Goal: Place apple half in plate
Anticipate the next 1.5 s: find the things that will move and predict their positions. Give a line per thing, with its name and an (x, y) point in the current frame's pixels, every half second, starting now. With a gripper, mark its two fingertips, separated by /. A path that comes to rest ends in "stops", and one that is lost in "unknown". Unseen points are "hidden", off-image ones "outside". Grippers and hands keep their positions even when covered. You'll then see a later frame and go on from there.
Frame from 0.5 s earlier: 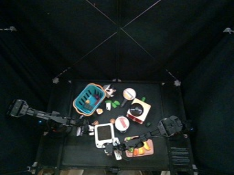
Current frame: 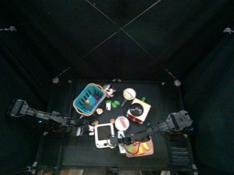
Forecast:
right gripper: (119, 137)/(120, 142) (130, 139)/(130, 145) (132, 140)/(132, 146) (135, 141)/(134, 147)

